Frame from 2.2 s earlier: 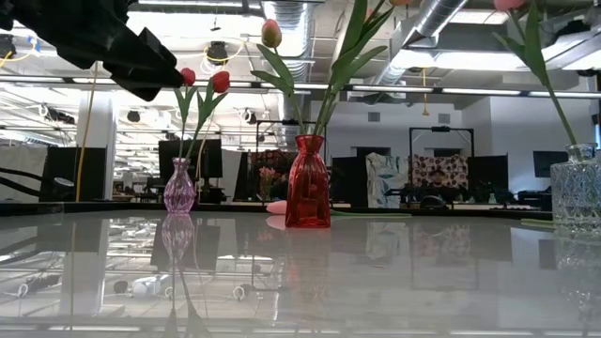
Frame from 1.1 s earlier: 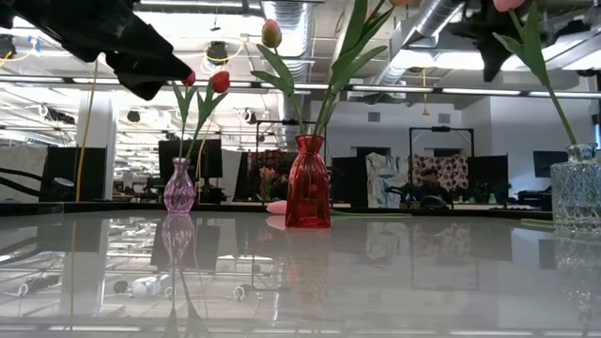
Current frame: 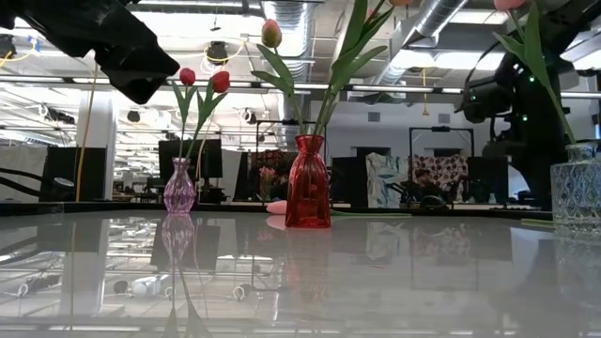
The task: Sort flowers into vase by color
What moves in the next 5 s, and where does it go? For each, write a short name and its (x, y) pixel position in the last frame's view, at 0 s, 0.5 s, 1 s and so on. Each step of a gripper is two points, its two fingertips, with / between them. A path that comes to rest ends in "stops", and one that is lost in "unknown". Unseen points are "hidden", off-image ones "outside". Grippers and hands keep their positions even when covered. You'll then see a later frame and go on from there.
pink tulip: (575, 223) (575, 223) (569, 223) (560, 218) (535, 193) (508, 166) (474, 131) (450, 101) (429, 71) (412, 41) (419, 36)
robot's left gripper: (175, 70)/(156, 47) (172, 69)/(153, 44) (172, 69)/(153, 44) (171, 68)/(151, 43) (170, 71)/(150, 47) (172, 71)/(152, 48) (190, 22)/outside outside outside outside outside
robot's right gripper: (542, 203)/(558, 202) (549, 218)/(576, 218) (567, 232)/(589, 231) (557, 226)/(558, 226) (489, 178)/(489, 178) (463, 138)/(464, 138) (431, 88)/(432, 89) (424, 47)/(425, 47) (410, 19)/(410, 19) outside outside

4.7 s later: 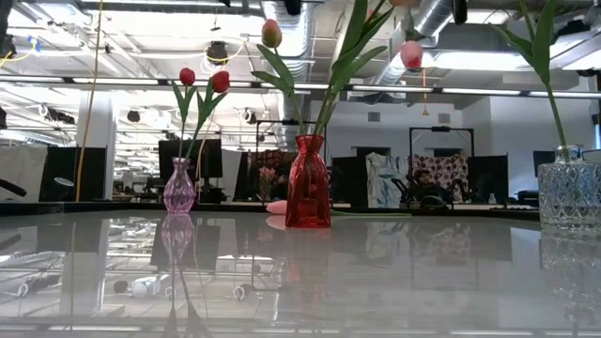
pink tulip: (409, 30) (425, 39) (433, 44) (409, 29) (395, 25) (389, 32) (393, 28) stops

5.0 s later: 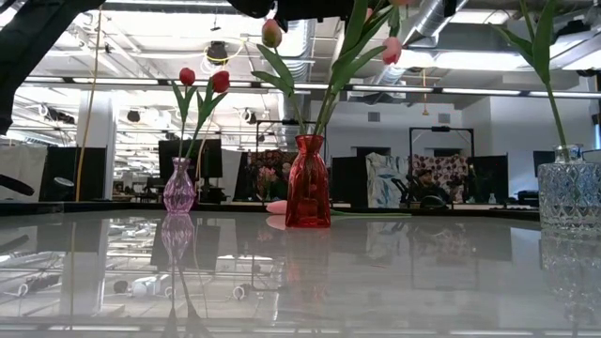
pink tulip: (393, 28) (390, 29) (386, 29) (377, 26) (376, 19) (375, 13) (375, 7) (377, 5) hidden hidden hidden
robot's left gripper: outside outside outside (379, 10)/(379, 10) (382, 5)/(382, 5) (385, 3)/(385, 3) (388, 2)/(388, 2) (388, 2)/(388, 2) (385, 9)/(385, 2) (371, 17)/outside (372, 16)/outside
robot's right gripper: outside outside outside outside (408, 19)/outside (394, 20)/outside (385, 18)/outside (380, 17)/(377, 9) (381, 13)/(381, 12) (422, 5)/(422, 4) (472, 23)/(473, 23)

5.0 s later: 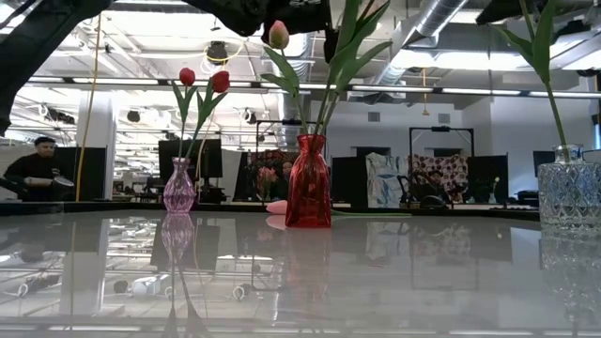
pink tulip: hidden hidden (518, 43) (524, 46) (528, 48) (528, 49) stops
robot's left gripper: (372, 16)/outside (374, 11)/outside (374, 11)/outside (374, 12)/outside (374, 13)/outside (374, 13)/outside (375, 10)/outside (375, 10)/outside outside outside outside
robot's right gripper: (473, 24)/(474, 24) (506, 40)/(507, 41) (509, 51)/(510, 53) (518, 63)/(518, 64) (517, 63)/(517, 64) (516, 64)/(517, 65) (516, 64)/(516, 65) (516, 64)/(516, 66) (515, 65)/(516, 66) (515, 65)/(516, 66) (514, 59)/(514, 60)

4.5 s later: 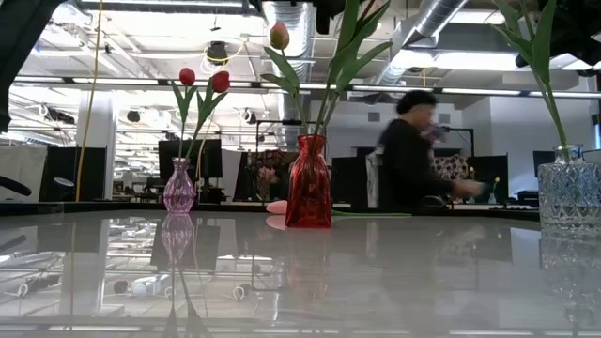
pink tulip: (528, 49) (528, 52) (528, 56) (529, 59) (532, 61) (545, 61) (538, 77) (537, 82) stops
pink tulip with broad leaves: (543, 62) (545, 62) (548, 62) (559, 61) (565, 61) (565, 61) (559, 62) stops
robot's left gripper: outside outside outside outside outside outside outside outside outside (317, 61)/(325, 51) (338, 117)/(348, 112)
robot's right gripper: (515, 65)/(516, 66) (514, 59)/(515, 60) (514, 64)/(515, 65) (522, 75)/(522, 76) (530, 82)/(530, 84) (539, 100)/(539, 103) (553, 73)/(549, 90) (593, 45)/(586, 64) (571, 27)/(569, 42) (564, 26)/(563, 41) (562, 25)/(562, 40)

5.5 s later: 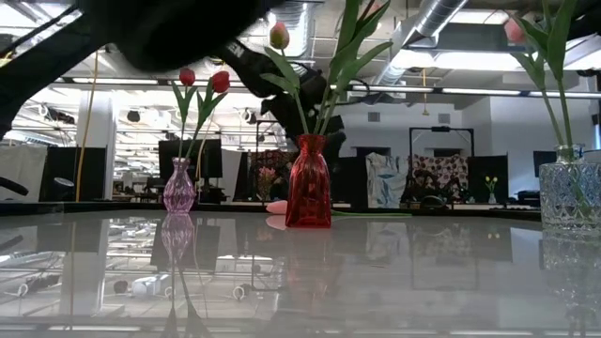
pink tulip: (329, 211) (329, 211) (329, 211) (329, 211) (326, 198) (318, 134) (319, 60) (319, 2) hidden hidden hidden
robot's left gripper: (336, 179)/(344, 179) (320, 200)/(328, 200) (296, 206)/(302, 208) (285, 210)/(290, 212) (284, 211)/(284, 211) (299, 138)/(300, 138) (302, 58)/(303, 58) outside outside stops
robot's right gripper: (561, 24)/(564, 40) (561, 24)/(564, 40) (561, 24)/(564, 40) (561, 24)/(564, 40) (555, 16)/(556, 32) outside/(536, 15) outside outside outside outside outside

